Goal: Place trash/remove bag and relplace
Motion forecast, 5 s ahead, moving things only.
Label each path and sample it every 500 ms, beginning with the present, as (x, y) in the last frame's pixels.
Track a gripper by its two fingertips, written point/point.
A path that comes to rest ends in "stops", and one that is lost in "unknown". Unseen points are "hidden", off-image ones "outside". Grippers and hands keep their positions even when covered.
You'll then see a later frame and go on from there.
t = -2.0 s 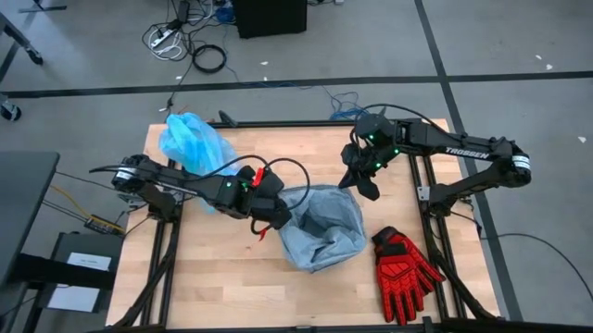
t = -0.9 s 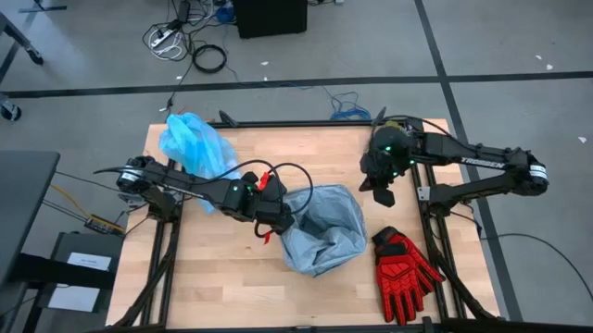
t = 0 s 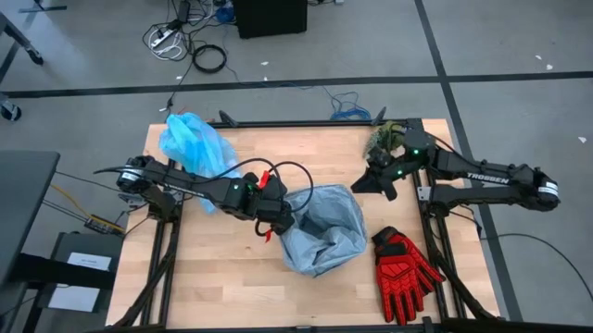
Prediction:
robot's left gripper: (276, 201)/(276, 201) (276, 202)/(276, 202) (278, 203)/(278, 203) (283, 205)/(283, 205) (285, 202)/(285, 202) (275, 192)/(279, 198) (255, 185)/(267, 194) (265, 205)/(274, 210) (270, 212)/(280, 218) (275, 221)/(284, 228) (279, 238)/(286, 246)
robot's right gripper: (353, 190)/(351, 188) (350, 197)/(349, 195) (348, 202)/(348, 202) (354, 206)/(354, 206) (356, 207)/(356, 207) (354, 197)/(353, 195) (357, 196)/(357, 193) (358, 196)/(357, 194) (357, 194)/(356, 193) (360, 204)/(359, 202) (374, 220)/(372, 218)

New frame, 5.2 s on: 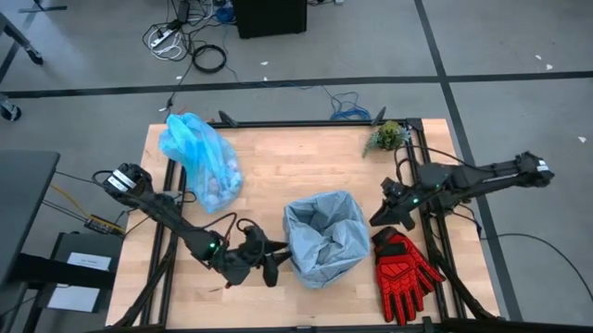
bin lined with gray-blue trash bag: (325, 238) (325, 240) (324, 237) (322, 233) (321, 232) (321, 232) (322, 230) (324, 229) (326, 232) (324, 229) (323, 223)
robot's left gripper: (288, 245)/(292, 253) (292, 263)/(294, 270) (293, 270)/(296, 276) (291, 260)/(295, 265) (295, 282)/(299, 288) (298, 271)/(302, 279) (300, 258)/(305, 265) (295, 253)/(300, 259) (300, 270)/(302, 273) (283, 277)/(285, 280) (273, 282)/(275, 286)
robot's right gripper: (372, 224)/(370, 222) (363, 247)/(362, 245) (354, 243)/(354, 239) (348, 222)/(350, 219) (359, 233)/(359, 230) (360, 236)/(360, 236) (352, 256)/(352, 256) (353, 260)/(353, 260) (349, 279)/(349, 279) (326, 272)/(326, 272) (326, 271)/(326, 271)

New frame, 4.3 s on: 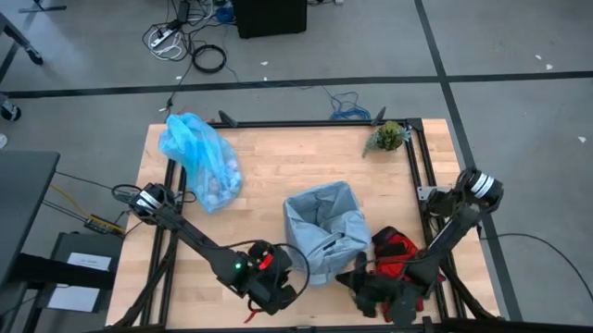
bin lined with gray-blue trash bag: (325, 231) (323, 225) (321, 220) (321, 217) (322, 219) (323, 224) stops
robot's left gripper: (288, 267)/(290, 271) (275, 283)/(277, 287) (274, 282)/(277, 286) (275, 281)/(277, 285) (294, 266)/(296, 270) (307, 263)/(308, 269) (308, 254)/(307, 268) (299, 258)/(300, 269) (294, 273)/(297, 281) (278, 244)/(286, 252) (290, 215)/(303, 225)
robot's right gripper: (335, 281)/(335, 281) (323, 271)/(323, 271) (321, 260)/(321, 260) (330, 258)/(330, 258) (337, 261)/(337, 261) (340, 287)/(340, 286) (345, 293)/(342, 286) (338, 287)/(336, 281) (340, 267)/(341, 261) (369, 209)/(370, 207) (379, 203)/(385, 192)

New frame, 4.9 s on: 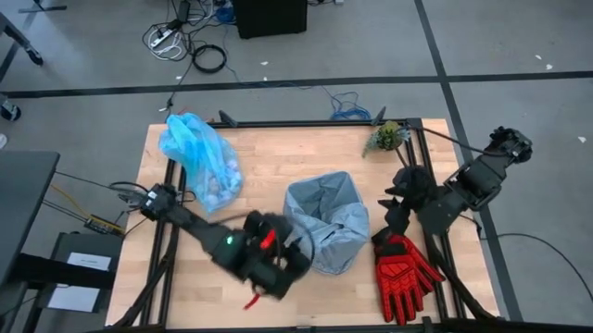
robot's left gripper: (289, 224)/(301, 235) (290, 193)/(304, 199) (267, 152)/(281, 158) (235, 133)/(245, 140) (216, 152)/(220, 159) (216, 164)/(219, 171) (224, 175)/(225, 178) (237, 191)/(237, 192) (238, 198)/(238, 199) (232, 193)/(232, 194) (231, 201)/(231, 202)
robot's right gripper: (378, 204)/(383, 194) (388, 192)/(391, 180) (404, 169)/(406, 165) (404, 160)/(404, 160) (413, 149)/(413, 149) (407, 167)/(407, 167) (382, 184)/(382, 184) (371, 186)/(371, 186) (371, 178)/(371, 178) (372, 172)/(372, 172) (371, 172)/(371, 172)

